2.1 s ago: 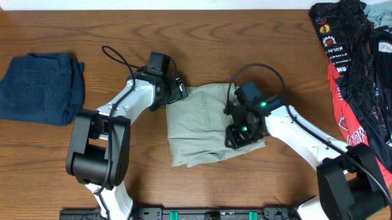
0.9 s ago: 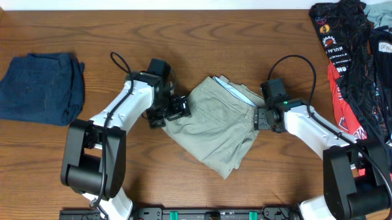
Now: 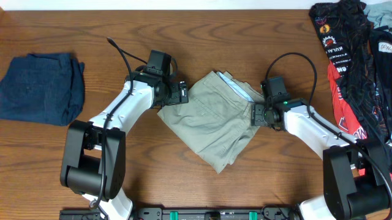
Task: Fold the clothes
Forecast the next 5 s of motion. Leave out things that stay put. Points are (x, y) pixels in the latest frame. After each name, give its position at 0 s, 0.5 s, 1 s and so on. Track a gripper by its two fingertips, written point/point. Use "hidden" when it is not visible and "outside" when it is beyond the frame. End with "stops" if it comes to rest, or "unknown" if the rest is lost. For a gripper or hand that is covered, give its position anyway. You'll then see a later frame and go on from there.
khaki shorts: (212, 119) (218, 120) (228, 128) (230, 130) (232, 129) (235, 127) (234, 125) (158, 90) (90, 80) (73, 89) (69, 89)
robot's left gripper: (159, 99)/(186, 96) (167, 115)/(185, 113) (189, 150)/(198, 150) (178, 130)/(205, 129) (183, 108)/(208, 108) (200, 106)/(223, 106) (214, 114)/(215, 114) (141, 73)/(141, 73) (21, 101)/(33, 72) (81, 87)/(98, 65) (143, 112)/(171, 105)
robot's right gripper: (255, 116)/(274, 117) (246, 94)/(263, 94) (247, 96)/(270, 95) (254, 91)/(273, 87) (246, 115)/(251, 114) (256, 112)/(262, 111) (256, 113)/(266, 113) (264, 107)/(278, 107) (264, 109)/(278, 109) (263, 112)/(277, 112) (258, 120)/(284, 122)

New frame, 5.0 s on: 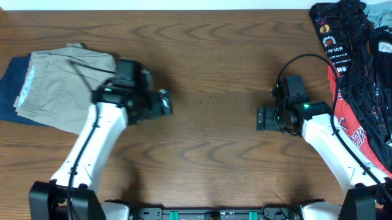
robot's left gripper: (143, 112)/(171, 105) (143, 141)/(173, 141) (127, 147)/(158, 148) (122, 144)/(154, 146) stops
robot's right gripper: (258, 120)/(284, 122) (261, 133)/(289, 137) (269, 130)/(299, 133) (273, 133)/(304, 136) (273, 135)/(304, 138) (278, 137)/(309, 140) (292, 133)/(328, 133) (287, 121)/(322, 120) (285, 123)/(319, 121) stops

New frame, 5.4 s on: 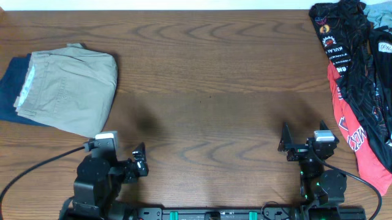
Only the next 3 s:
robot's left gripper: (111, 147)/(143, 144) (111, 139)/(140, 134) (109, 124)/(142, 124) stops

